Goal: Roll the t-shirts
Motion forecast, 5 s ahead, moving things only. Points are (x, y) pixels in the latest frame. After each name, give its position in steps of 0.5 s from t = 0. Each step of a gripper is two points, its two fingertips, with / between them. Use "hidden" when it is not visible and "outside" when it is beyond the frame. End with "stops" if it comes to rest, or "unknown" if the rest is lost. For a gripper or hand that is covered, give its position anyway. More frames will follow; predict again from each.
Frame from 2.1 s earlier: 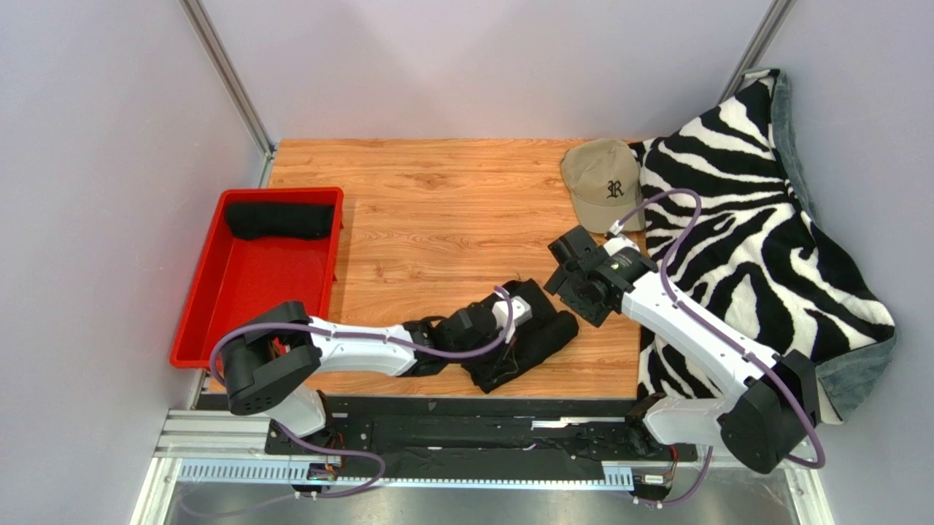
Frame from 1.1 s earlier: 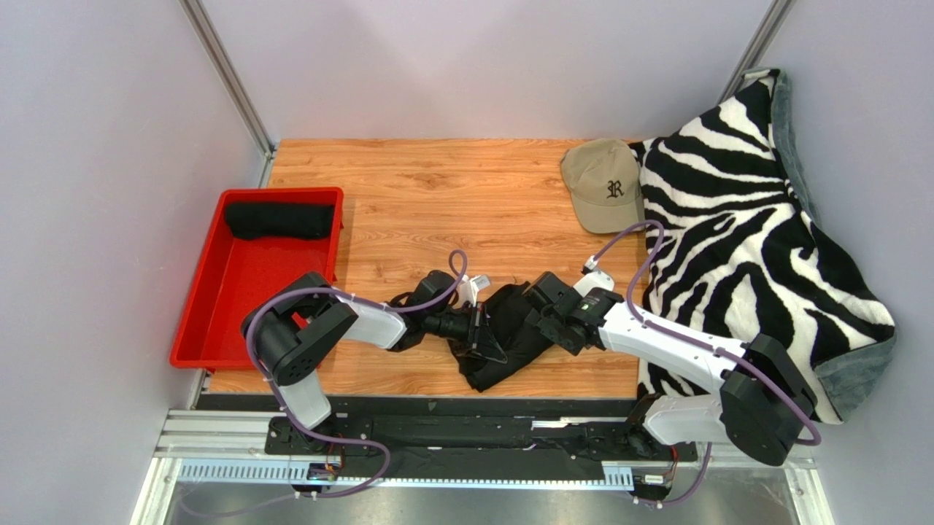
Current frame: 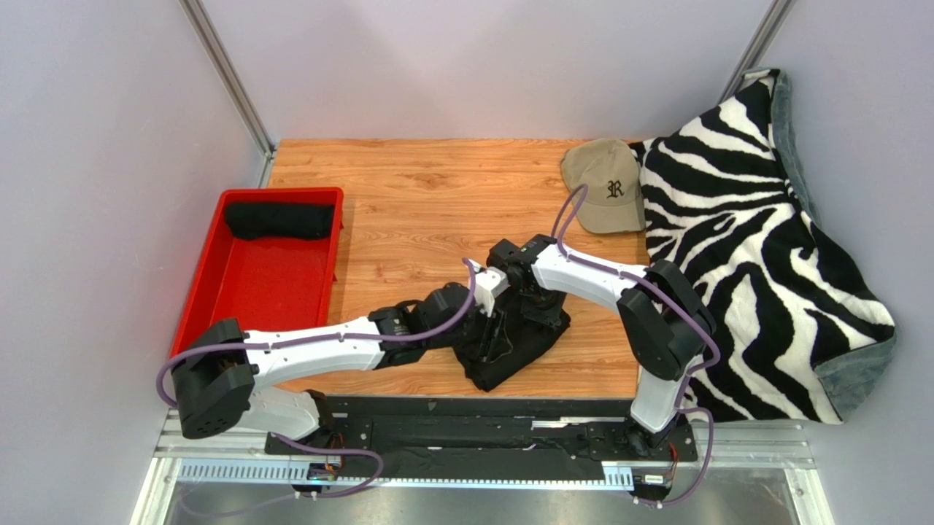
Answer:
robot's left gripper: (500, 341)/(512, 350) (511, 348)/(527, 368) (517, 353)/(528, 369) (515, 362)/(515, 362) (511, 365)/(511, 365) (503, 358)/(503, 358) (501, 356)/(501, 356) (500, 357)/(500, 357) (486, 334)/(492, 334) (493, 341)/(504, 350) (517, 355)/(529, 372)
robot's right gripper: (548, 326)/(553, 327) (549, 325)/(554, 326) (549, 325)/(554, 326) (540, 319)/(568, 326) (553, 289)/(582, 305) (545, 315)/(572, 332) (528, 317)/(554, 333) (534, 323)/(535, 324) (554, 331)/(555, 331) stops

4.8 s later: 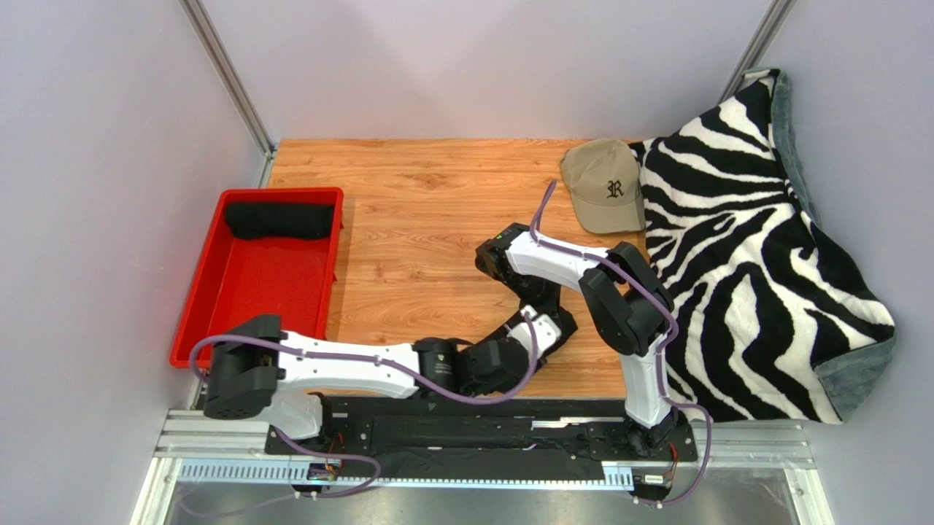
robot's left gripper: (515, 352)/(527, 367) (514, 358)/(524, 373) (518, 367)/(518, 367) (510, 364)/(510, 364) (504, 357)/(504, 357) (503, 359)/(503, 359) (498, 357)/(502, 358) (488, 331)/(506, 335) (491, 332)/(515, 340) (499, 339)/(519, 348) (512, 349)/(512, 349)
robot's right gripper: (557, 329)/(558, 329) (557, 329)/(558, 329) (546, 326)/(571, 329) (545, 287)/(573, 300) (550, 318)/(566, 325) (535, 322)/(551, 328) stops

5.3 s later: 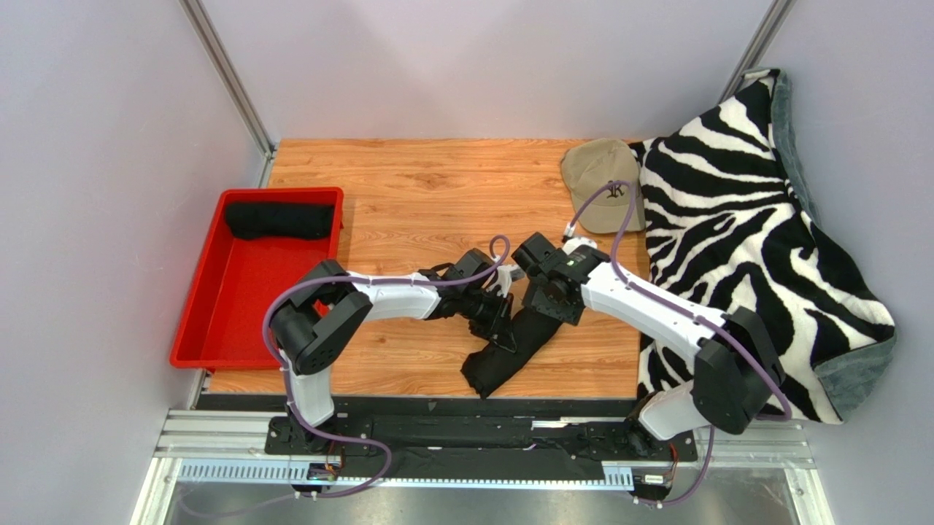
black t-shirt: (512, 349) (509, 336) (477, 282) (381, 223) (302, 234) (277, 247) stops
robot's left gripper: (513, 349)/(513, 349) (508, 338)/(508, 338) (496, 289)/(496, 289) (372, 214)/(372, 214) (289, 232)/(289, 232) (276, 236)/(276, 236) (280, 244)/(280, 244) (284, 237)/(284, 237) (285, 247)/(284, 232) (284, 261)/(284, 236) (279, 263)/(282, 235)
robot's right gripper: (537, 306)/(563, 316) (562, 279)/(590, 293) (572, 285)/(599, 299) (567, 290)/(594, 302) (556, 293)/(583, 303) (544, 293)/(570, 301) (535, 293)/(562, 299) (532, 295)/(559, 301) stops

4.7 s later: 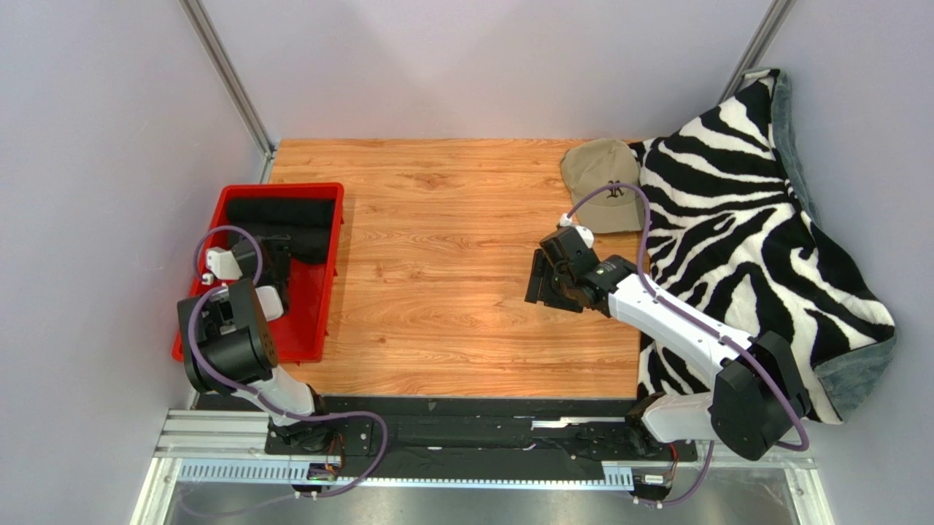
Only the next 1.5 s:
robot's left gripper: (281, 263)/(282, 237) (277, 261)/(284, 231) (347, 258)/(371, 238) (426, 290)/(464, 292)
robot's right gripper: (529, 297)/(555, 302) (528, 299)/(554, 304) (524, 287)/(549, 294) (541, 266)/(567, 274)

